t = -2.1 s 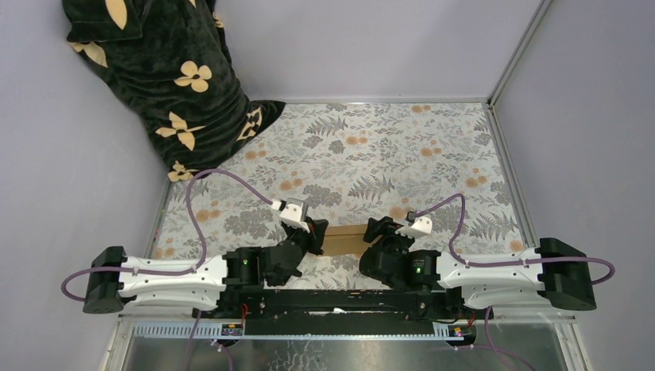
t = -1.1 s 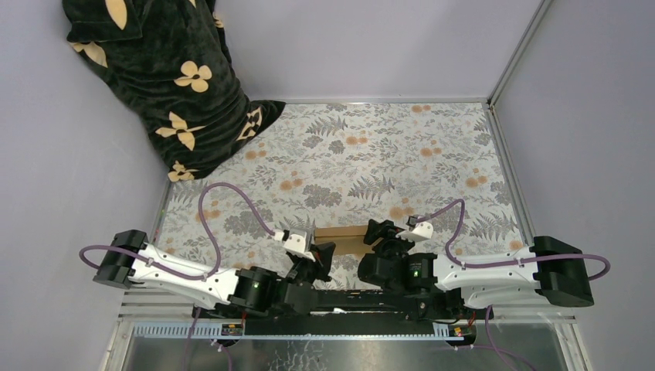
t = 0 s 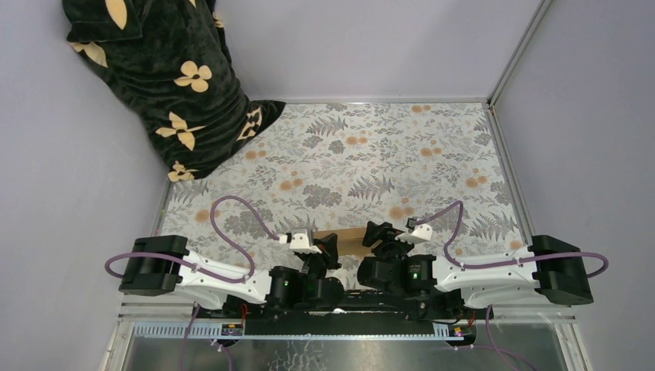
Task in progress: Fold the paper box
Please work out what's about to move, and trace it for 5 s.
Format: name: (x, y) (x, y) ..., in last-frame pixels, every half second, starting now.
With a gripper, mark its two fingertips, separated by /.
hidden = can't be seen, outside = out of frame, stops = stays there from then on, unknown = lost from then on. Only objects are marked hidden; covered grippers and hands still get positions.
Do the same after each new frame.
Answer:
brown cardboard box: (350, 242) (352, 241) (352, 241) (352, 241) (351, 241) (353, 242) (355, 242) (357, 241) (363, 239) (371, 238) (379, 237)
robot's left gripper: (335, 237)/(335, 237) (336, 234)/(336, 234) (336, 233)/(336, 233) (336, 233)/(336, 233) (336, 233)/(336, 233) (336, 233)/(336, 233) (339, 233)/(339, 233) (340, 233)/(340, 233) (349, 229)/(349, 229) (361, 229)/(361, 229) (364, 229)/(364, 229)
robot's right gripper: (371, 223)/(390, 229) (390, 229)/(410, 231) (391, 228)/(410, 228) (387, 230)/(397, 230) (384, 230)/(391, 230) (380, 240)/(393, 239) (382, 240)/(391, 240) (384, 248)/(392, 247) (376, 236)/(384, 236) (370, 216)/(391, 216) (388, 209)/(417, 211)

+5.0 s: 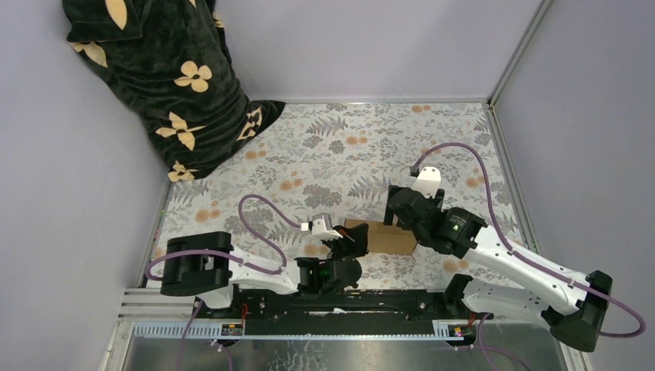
brown cardboard box: (380, 237) (381, 239) (378, 242) (363, 240) (350, 239) (348, 238) (347, 238) (347, 238) (345, 237) (342, 234) (339, 231)
robot's left gripper: (364, 229)/(364, 229) (363, 230)/(363, 230) (359, 230)/(362, 229) (342, 228)/(353, 228) (331, 226)/(347, 229) (330, 213)/(347, 218) (290, 224)/(291, 224) (286, 232)/(288, 232) (303, 226)/(305, 226) stops
robot's right gripper: (390, 209)/(419, 211) (412, 221)/(432, 227) (421, 230)/(432, 235) (418, 228)/(432, 234) (415, 227)/(429, 234) (407, 226)/(422, 232) (405, 241)/(419, 246) (392, 237)/(406, 241) (385, 236)/(400, 240) (383, 234)/(398, 237) (382, 225)/(398, 227)

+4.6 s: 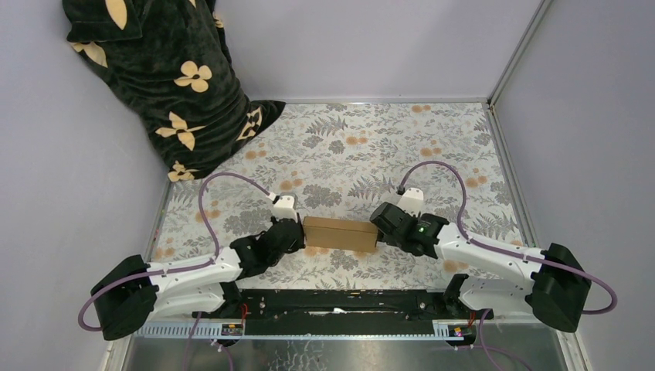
brown cardboard box: (341, 234) (339, 230) (337, 227) (335, 229) (337, 236) (340, 243) (340, 245) (348, 243) (338, 252) stops
robot's left gripper: (305, 230)/(306, 230) (305, 225)/(305, 225) (304, 223)/(304, 223) (303, 226)/(303, 226) (302, 243)/(302, 243) (304, 267)/(309, 268) (299, 276)/(309, 277) (310, 283)/(333, 284) (292, 293)/(317, 294) (290, 286)/(317, 287) (293, 285)/(315, 287)
robot's right gripper: (383, 232)/(398, 234) (383, 221)/(399, 223) (382, 215)/(398, 215) (378, 222)/(393, 222) (380, 241)/(395, 239) (381, 263)/(401, 260) (381, 261)/(403, 259) (369, 267)/(394, 263) (362, 262)/(388, 258) (348, 260)/(372, 255) (348, 281)/(370, 274)

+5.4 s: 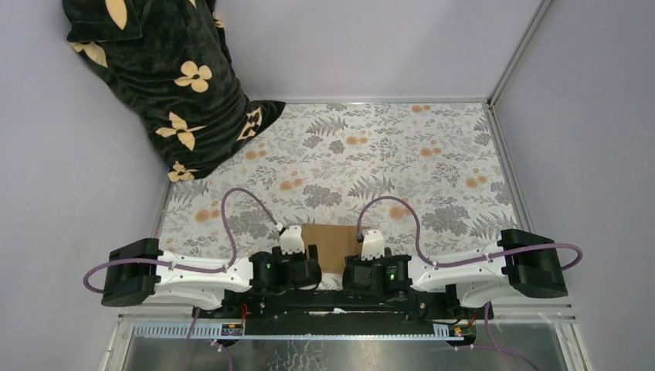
brown cardboard box: (335, 248) (343, 215) (344, 197) stops
robot's left gripper: (297, 271)/(319, 270) (315, 241)/(336, 242) (314, 215)/(336, 216) (303, 193)/(330, 194) (247, 195)/(273, 188) (229, 188)/(256, 180) (226, 188)/(252, 180) (229, 181)/(255, 174) (229, 181)/(254, 176) (233, 175)/(258, 172) (232, 174)/(258, 171)
robot's right gripper: (354, 279)/(377, 274) (361, 238)/(384, 237) (366, 216)/(388, 216) (372, 195)/(400, 194) (427, 179)/(455, 186) (438, 191)/(466, 199) (429, 184)/(458, 188) stops

